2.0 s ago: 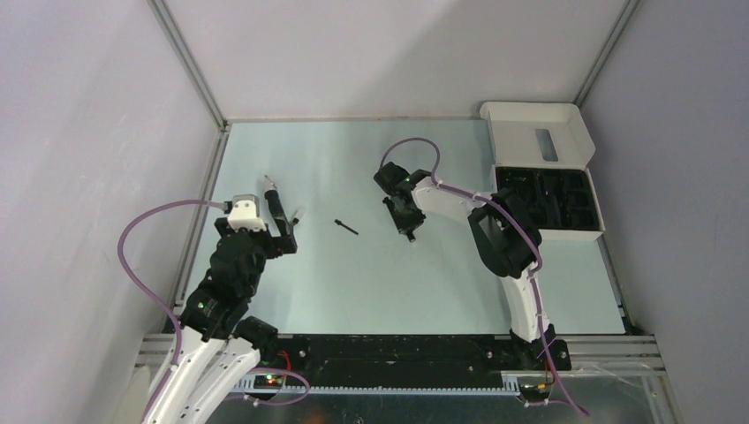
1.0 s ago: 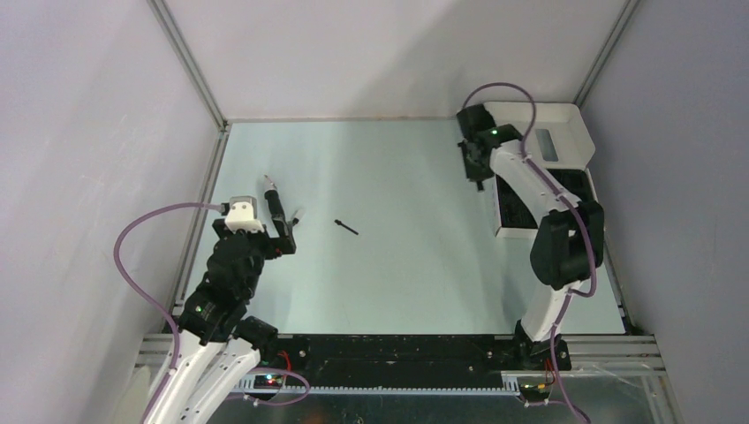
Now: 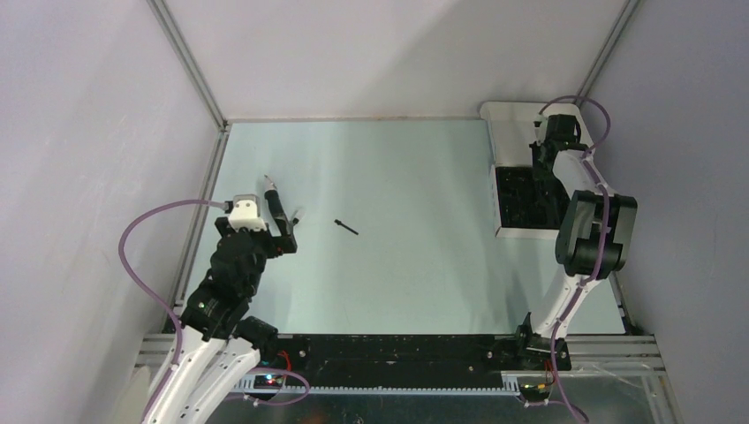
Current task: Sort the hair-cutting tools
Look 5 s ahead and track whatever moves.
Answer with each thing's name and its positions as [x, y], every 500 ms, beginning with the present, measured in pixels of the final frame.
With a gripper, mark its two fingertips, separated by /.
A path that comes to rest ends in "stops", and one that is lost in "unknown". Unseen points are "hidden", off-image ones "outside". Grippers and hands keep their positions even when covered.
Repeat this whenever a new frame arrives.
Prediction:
robot's left gripper: [253, 224]/[290, 222] [254, 223]/[291, 221] [254, 223]/[291, 221] [254, 223]/[291, 221] [254, 223]/[291, 221] [255, 223]/[292, 221] [258, 225]/[295, 222] [255, 228]/[287, 216] [256, 215]/[282, 202] [266, 219]/[282, 211] [268, 219]/[279, 214]
robot's right gripper: [542, 177]/[544, 177] [540, 181]/[547, 181] [537, 179]/[552, 178] [546, 178]/[547, 178] [543, 185]/[543, 185] [537, 183]/[540, 183] [483, 175]/[492, 175] [465, 198]/[484, 196] [462, 211]/[486, 205] stops

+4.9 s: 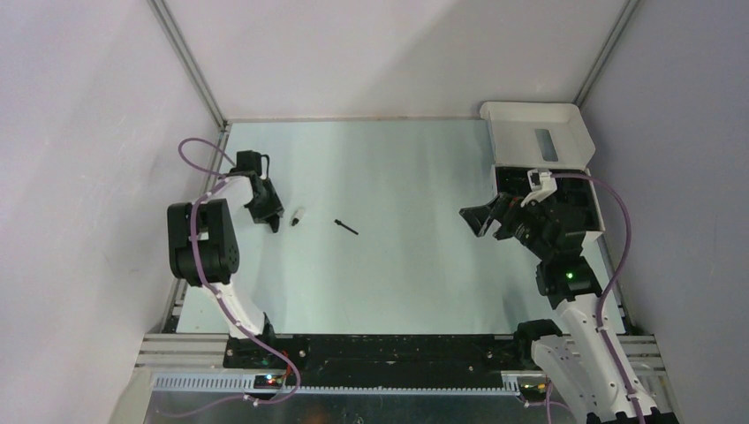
black and silver hair trimmer: [270, 206] [300, 191] [340, 211] [371, 224] [380, 225] [382, 220] [385, 216] [388, 209] [390, 209] [390, 217] [392, 217]
robot's left gripper: [270, 220]/[280, 215] [283, 194]/[296, 192] [326, 224]/[339, 225] [355, 230]/[368, 235] [365, 233]/[377, 239] [352, 225]/[379, 237] [357, 225]/[381, 236] [383, 235]/[393, 243] [386, 239]/[392, 244] [373, 241]/[385, 248] [374, 237]/[387, 245]
robot's right gripper: [462, 209]/[486, 207] [434, 216]/[454, 211] [400, 224]/[420, 226] [380, 216]/[393, 231] [373, 217]/[379, 229] [373, 214]/[376, 220] [379, 208]/[379, 210] [380, 211]/[379, 210] [382, 214]/[382, 211] [387, 213]/[404, 217] [397, 215]/[417, 227]

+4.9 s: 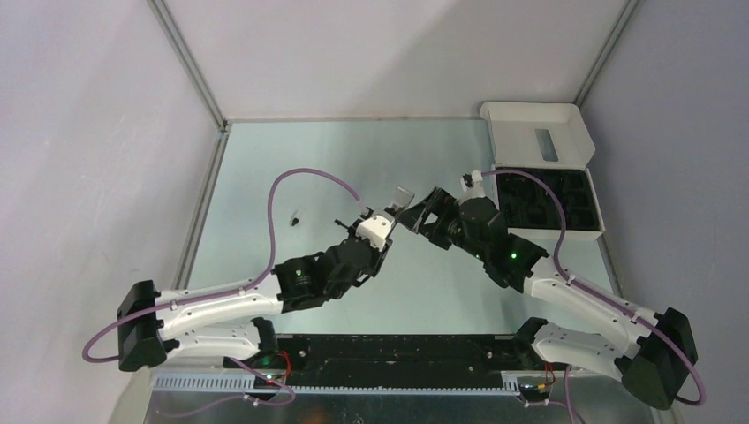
black and silver hair trimmer: [392, 217] [396, 217] [400, 218] [429, 213] [499, 195] [552, 180] [569, 184] [562, 196] [561, 199] stops
robot's left gripper: [374, 237]/[387, 245] [378, 239]/[390, 248] [377, 238]/[389, 247] [365, 222]/[395, 243] [280, 207]/[318, 215] [254, 224]/[293, 224] stops
robot's right gripper: [397, 216]/[417, 227] [389, 207]/[408, 219] [394, 207]/[404, 214] [425, 196]/[435, 202] [502, 175]/[514, 179] [555, 155]/[571, 156] [565, 164]/[580, 162] [554, 176]/[568, 175] [553, 180]/[566, 180] [550, 179]/[571, 180] [566, 174]/[573, 174]

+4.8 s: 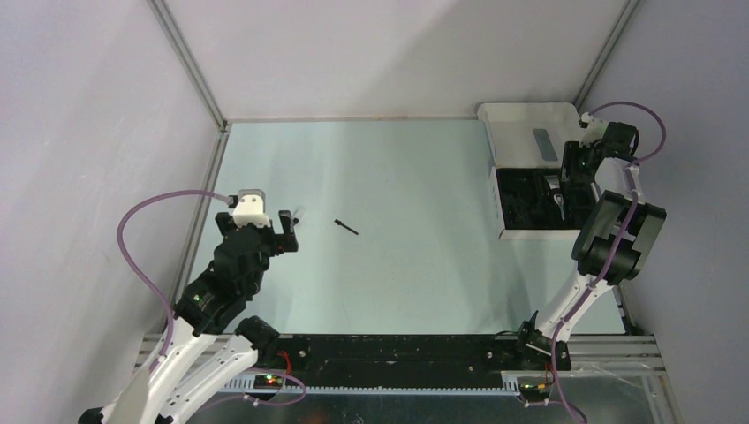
robot's left gripper: [251, 221]/[290, 220] [251, 221]/[290, 220] [252, 222]/[291, 221] [266, 228]/[300, 219] [279, 237]/[303, 220] [284, 235]/[300, 213] [287, 228]/[301, 205] [286, 227]/[302, 206] [285, 224]/[302, 209] [281, 229]/[298, 217] [280, 228]/[296, 217]
robot's right gripper: [561, 175]/[576, 175] [541, 171]/[551, 171] [419, 182]/[431, 176] [407, 242]/[418, 235] [420, 245]/[433, 236] [443, 227]/[469, 219] [448, 227]/[478, 220] stops

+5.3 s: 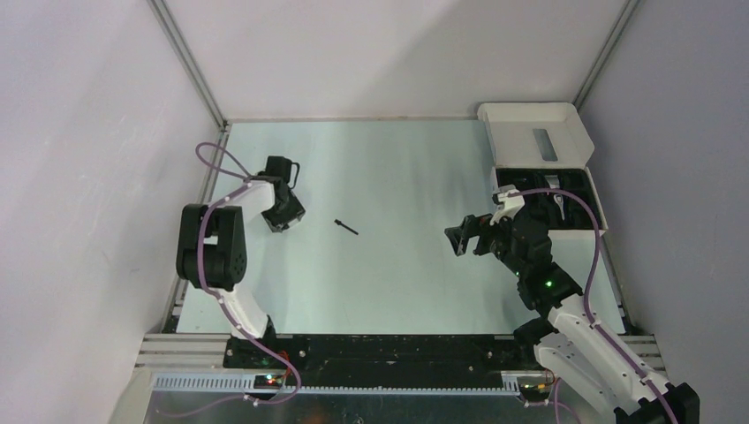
small clear bottle with black cap: [289, 223] hidden hidden hidden [380, 235] [385, 239] [387, 241] [408, 231] [469, 197] [507, 204] [514, 214]
robot's left gripper: [282, 228]/[297, 219] [302, 205]/[320, 201] [336, 200]/[354, 212] [365, 219]/[378, 237] [375, 222]/[388, 242] [382, 225]/[394, 245] [385, 227]/[396, 248] [379, 220]/[399, 256] [317, 187]/[354, 209] [247, 202]/[287, 198] [238, 205]/[278, 198]
robot's right gripper: [447, 229]/[476, 220] [435, 233]/[458, 222] [425, 219]/[442, 213] [401, 216]/[417, 211] [385, 229]/[396, 224] [380, 231]/[387, 226] [379, 234]/[384, 230] [388, 230]/[389, 229] [461, 189]/[463, 189] [516, 197]/[518, 197] [513, 202]/[515, 202]

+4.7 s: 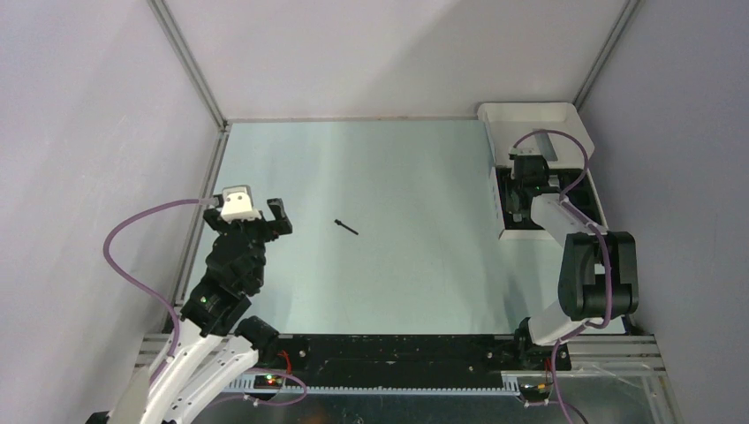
thin black cleaning brush: [346, 227] [346, 227] [346, 227] [346, 227] [346, 227] [346, 227] [346, 227] [346, 227] [347, 227] [353, 227] [366, 233]
robot's left gripper: [240, 205]/[279, 199] [238, 205]/[278, 198] [239, 206]/[279, 199] [239, 205]/[278, 199] [239, 205]/[279, 199] [240, 205]/[279, 199] [230, 208]/[270, 198] [225, 209]/[264, 198] stops
robot's right gripper: [517, 206]/[519, 206] [513, 203]/[515, 203] [511, 210]/[523, 212] [517, 207]/[521, 208] [516, 213]/[517, 213] [486, 191]/[502, 192] [380, 203]/[395, 197] [349, 228]/[359, 221] [352, 232]/[358, 228] [361, 235]/[361, 235] [418, 278]/[418, 278]

